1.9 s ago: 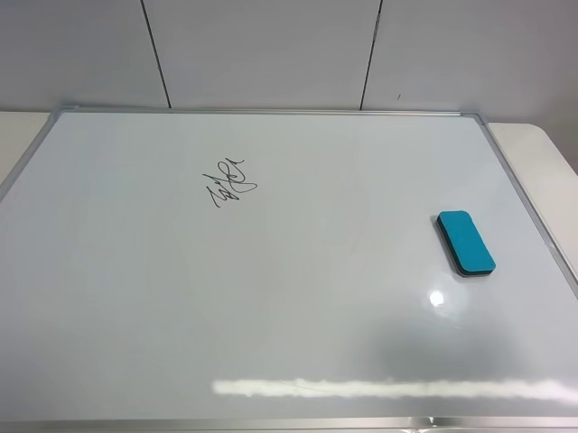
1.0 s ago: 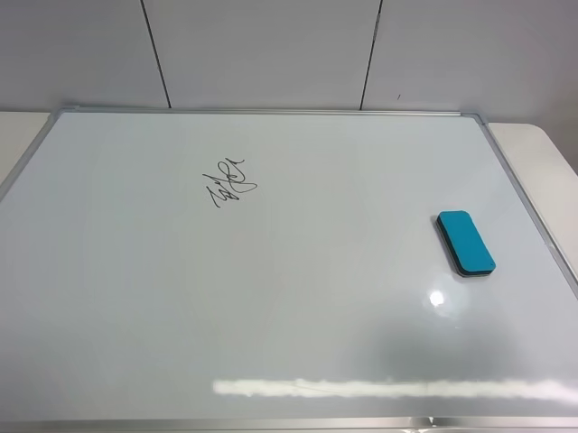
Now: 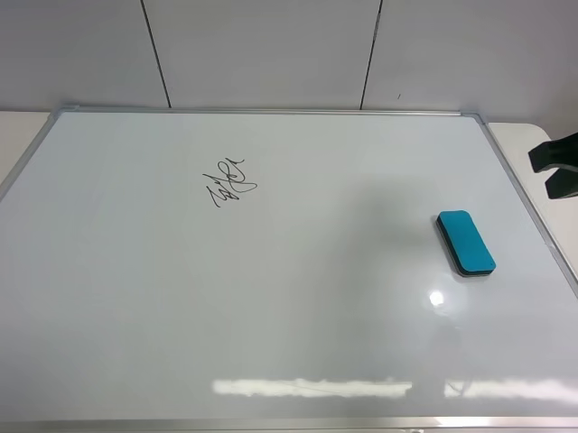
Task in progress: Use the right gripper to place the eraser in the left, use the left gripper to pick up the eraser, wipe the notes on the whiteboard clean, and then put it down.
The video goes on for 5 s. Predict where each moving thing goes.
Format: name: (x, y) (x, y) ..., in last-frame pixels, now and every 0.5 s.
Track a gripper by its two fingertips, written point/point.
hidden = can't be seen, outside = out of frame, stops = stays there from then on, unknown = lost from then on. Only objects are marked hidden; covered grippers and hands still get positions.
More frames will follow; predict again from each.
teal whiteboard eraser: (466, 244) (466, 244) (466, 244) (466, 244) (466, 244) (452, 245) (388, 252) (311, 253) (237, 247) (198, 247) (164, 247)
right gripper: (549, 195)/(576, 180) (505, 215)/(550, 198) (486, 228)/(531, 207) (457, 238)/(506, 222) (465, 243)/(503, 226) (448, 249)/(470, 238) (379, 255)/(404, 244) (298, 256)/(326, 245) (221, 250)/(251, 241) (184, 249)/(213, 241) (149, 248)/(179, 241)

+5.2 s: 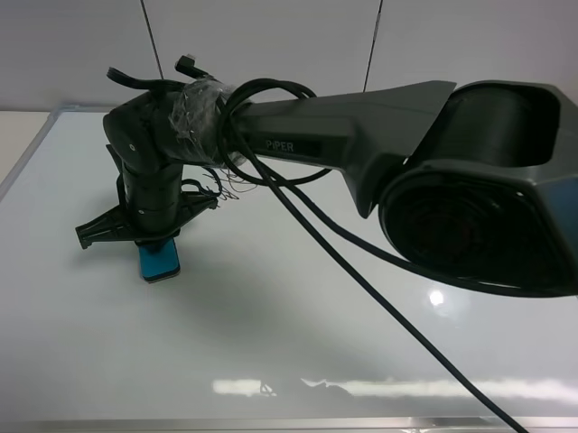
right gripper: (143, 248)/(172, 242) (143, 233)/(165, 224) (138, 225)/(208, 186) (138, 167)/(212, 126) (209, 32)/(294, 0) (350, 24)/(440, 4) (508, 132)/(576, 99) outside outside outside outside

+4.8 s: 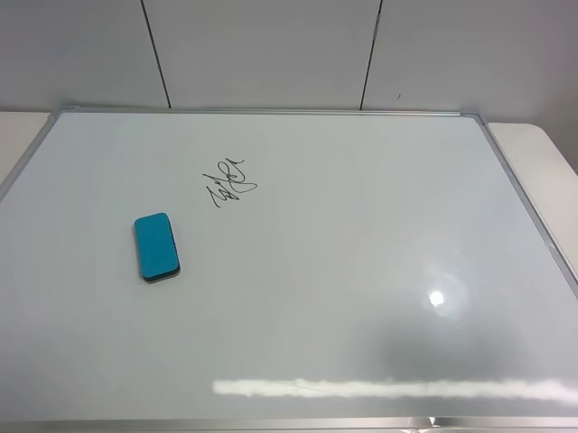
left gripper: outside outside outside outside outside outside (22, 215)/(118, 207) (89, 223)/(170, 212) (112, 230)/(188, 219) (114, 235)/(188, 226) (112, 244)/(185, 235)

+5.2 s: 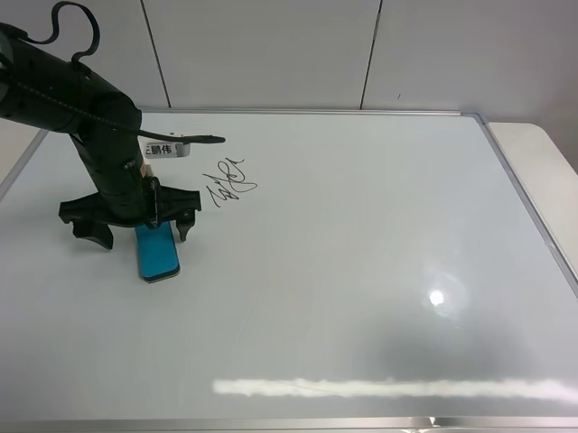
teal whiteboard eraser: (157, 247) (157, 247) (154, 247) (156, 235) (150, 199) (169, 180) (214, 189) (260, 200) (242, 192) (207, 177) (219, 177)
left gripper: (110, 248)/(183, 240) (109, 251)/(182, 241) (134, 245)/(170, 240) (138, 232)/(173, 229) (134, 190)/(168, 194) (156, 171)/(185, 180) (201, 179)/(229, 189) (247, 190)/(275, 200) (229, 183)/(257, 192) (194, 169)/(221, 177) (206, 169)/(233, 178)

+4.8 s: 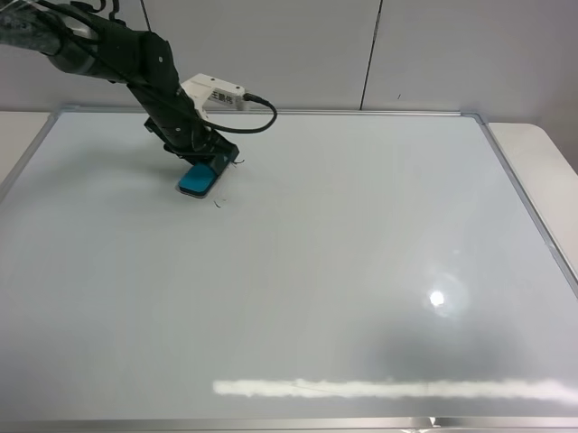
teal whiteboard eraser: (206, 173) (247, 186) (187, 162) (228, 169) (256, 173) (203, 164) (199, 173) (240, 199) (256, 210) (190, 196) (146, 215)
left gripper: (193, 165)/(219, 174) (234, 177)/(260, 186) (173, 156)/(200, 162) (214, 162)/(240, 169) (243, 166)/(268, 174) (191, 157)/(215, 165) (187, 167)/(212, 173) (227, 194)/(255, 200) (243, 204)/(272, 209) (175, 192)/(204, 197) (131, 207)/(162, 215)

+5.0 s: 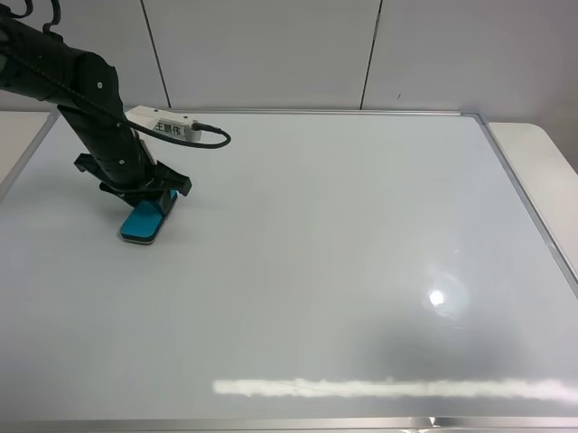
teal whiteboard eraser: (149, 214) (112, 223) (87, 233) (84, 236) stops
left gripper: (134, 207)/(165, 215) (96, 216)/(130, 223) (70, 227)/(106, 230) (61, 230)/(114, 234) (56, 231)/(123, 237) (21, 197)/(102, 198) outside outside outside outside outside

